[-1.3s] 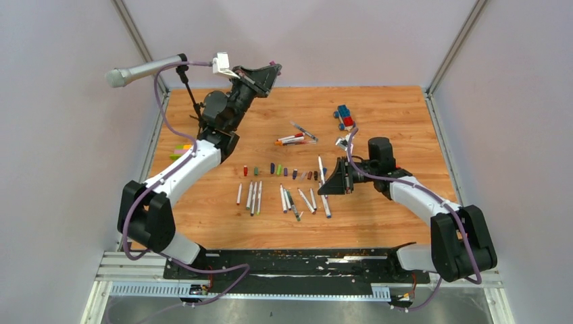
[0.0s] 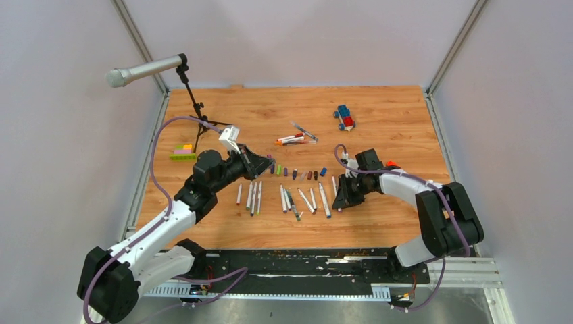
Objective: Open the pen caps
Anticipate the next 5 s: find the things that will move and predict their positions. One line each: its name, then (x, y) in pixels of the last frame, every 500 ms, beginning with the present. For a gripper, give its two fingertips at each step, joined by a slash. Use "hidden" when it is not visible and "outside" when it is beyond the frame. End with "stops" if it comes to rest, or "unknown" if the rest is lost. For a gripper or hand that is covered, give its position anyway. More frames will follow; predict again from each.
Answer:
white marker with purple tip: (337, 194) (332, 196) (328, 199) stops
purple marker cap: (270, 159) (279, 162) (287, 166) (300, 169) (334, 172) hidden (330, 173) stops
robot's left gripper: (274, 160)/(274, 160) (277, 161)/(277, 161) (283, 163)/(283, 163) (303, 171)/(303, 171) (336, 173)/(336, 173) (336, 170)/(336, 170) (332, 173)/(335, 174) (330, 172)/(335, 174) (320, 155)/(327, 157) (275, 140)/(289, 145) (244, 167)/(267, 172)
robot's right gripper: (334, 207)/(335, 207) (333, 207)/(336, 208) (332, 207)/(336, 208) (336, 194)/(343, 191) (365, 175)/(373, 173) (366, 174)/(373, 173) (365, 175)/(373, 173) (365, 175)/(373, 173) (365, 175)/(372, 174) (361, 178)/(368, 174) (330, 147)/(337, 133)

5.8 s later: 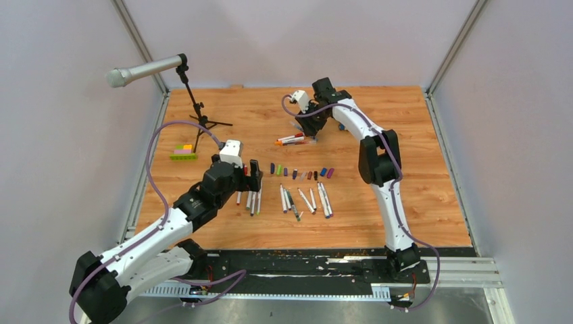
blue-grey pen: (304, 132) (307, 130) (316, 132) (337, 153) (343, 161) (347, 164) (338, 167) (333, 172) (332, 174) (335, 178) (331, 182)
clear pen cap: (295, 124) (297, 123) (305, 125) (327, 145) (333, 152) (337, 154) (329, 155) (325, 159) (325, 160) (328, 164) (310, 143)
robot's left gripper: (237, 169)/(261, 172) (239, 168)/(262, 171) (240, 169)/(263, 171) (249, 173)/(270, 175) (251, 174)/(271, 174) (274, 177)/(289, 174) (298, 163)/(310, 157) (313, 159)/(325, 153) (325, 158)/(326, 157) stops
robot's right gripper: (308, 135)/(313, 128) (310, 136)/(313, 133) (322, 134)/(323, 133) (347, 165)/(347, 165) (349, 168)/(351, 166) (351, 171)/(352, 170) (343, 174)/(343, 173) (334, 179)/(334, 178) (333, 179)/(333, 179) (331, 181)/(333, 177) (327, 179)/(327, 179)

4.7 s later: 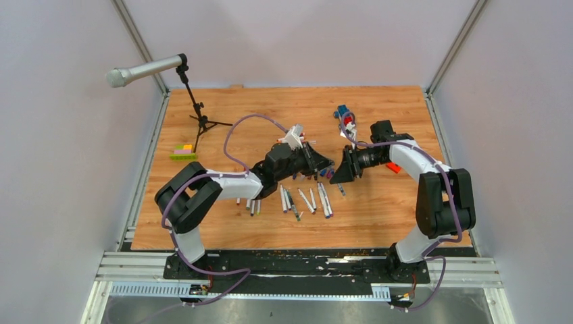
blue-grey pen: (337, 180) (326, 184) (332, 189) (341, 193) (340, 198) (333, 202) (329, 202) stops
clear pen cap: (330, 166) (293, 123) (271, 120) (272, 143) (275, 151) (287, 156) (304, 161) hidden hidden hidden hidden
robot's left gripper: (332, 162)/(332, 162) (293, 122)/(294, 121) (275, 120)/(276, 119) (269, 144)/(269, 144) (274, 150)/(275, 150) (283, 156)/(284, 156) (312, 162)/(313, 162) (343, 173)/(344, 173) (340, 177)/(341, 177) (336, 176)/(338, 177) (336, 175)/(340, 177)
robot's right gripper: (330, 181)/(332, 179) (321, 185)/(321, 185) (326, 196)/(327, 196) (336, 193)/(338, 193) (339, 198)/(341, 198) (336, 199)/(342, 199) (343, 185)/(349, 183) (369, 175)/(374, 174) stops

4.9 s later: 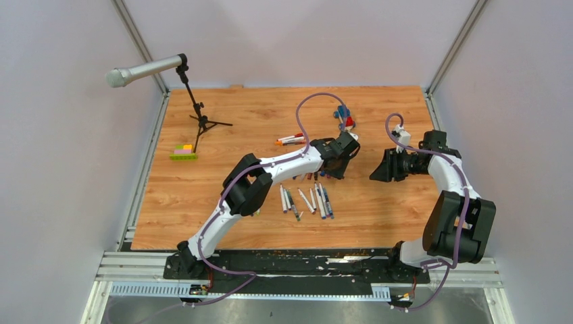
robot's left gripper: (336, 175)/(340, 177) (335, 172)/(340, 174) (310, 142)/(324, 150) (263, 150)/(285, 161) (239, 173)/(262, 178) (233, 174)/(257, 177) (233, 174)/(257, 177) stops
robot's right gripper: (370, 177)/(375, 176) (370, 177)/(375, 176) (368, 178)/(373, 176) (356, 175)/(358, 157) (326, 145)/(323, 130) (310, 144)/(311, 136) (309, 143)/(310, 136) (311, 144)/(311, 142) (321, 152)/(321, 150) (317, 152)/(318, 144) (307, 149)/(307, 147)

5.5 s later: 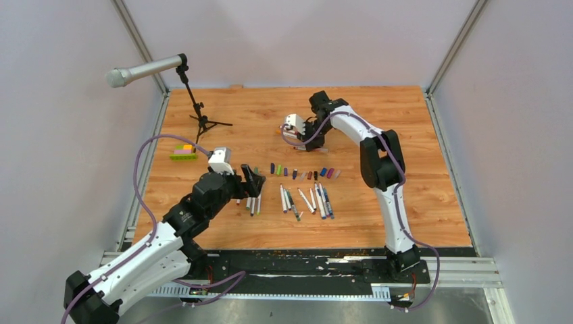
thin red pen: (311, 149) (321, 139) (334, 166) (343, 179) (344, 180) (344, 180) (344, 180) (344, 180) (351, 182) (357, 182) (357, 183)
translucent pinkish pen cap: (323, 149) (333, 147) (330, 171) (337, 189) (338, 189) (338, 189) (338, 189) (338, 189) (347, 192) (356, 192) (359, 194)
robot's left gripper: (242, 177)/(264, 177) (272, 172)/(288, 172) (316, 169)/(329, 170) (316, 169)/(329, 168) (295, 170)/(311, 172) (275, 177)/(293, 179) (273, 178)/(291, 180) (271, 181)/(290, 182) (270, 180)/(288, 182) (270, 181)/(288, 183) (275, 184)/(292, 185)
robot's right gripper: (310, 149)/(310, 149) (319, 137)/(319, 136) (332, 153)/(332, 153) (337, 150)/(337, 150) (346, 163)/(353, 162) (347, 175)/(355, 175) (346, 175)/(354, 176) (344, 175)/(352, 175) (352, 175)/(356, 174) (355, 175)/(360, 174) (353, 176)/(355, 175)

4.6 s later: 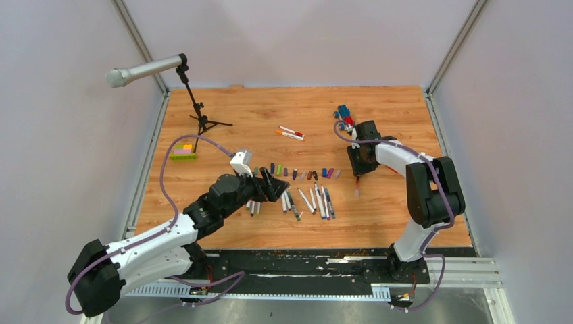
thin red pen: (357, 182) (357, 183) (356, 182) (355, 176) (351, 174) (351, 173) (346, 174) (346, 168) (363, 107) (356, 162) (349, 182)
translucent pinkish pen cap: (357, 192) (359, 195) (359, 195) (355, 190) (352, 187) (351, 186) (346, 189) (347, 188) (341, 207) (329, 192) (315, 193)
robot's left gripper: (270, 181)/(288, 183) (276, 185)/(293, 185) (300, 191)/(316, 192) (330, 190)/(346, 190) (344, 187)/(358, 186) (354, 188)/(354, 187) (349, 191)/(349, 191) (350, 189)/(350, 189) (342, 205)/(342, 205) (330, 191)/(330, 191) (312, 194)/(312, 194)
robot's right gripper: (354, 175)/(360, 173) (353, 176)/(355, 175) (355, 177)/(356, 176) (353, 168)/(354, 168) (349, 166)/(350, 166) (349, 165)/(350, 165) (345, 165)/(349, 166) (340, 167)/(341, 168) (358, 102)/(359, 102) (351, 162)/(351, 162) (343, 187)/(344, 187)

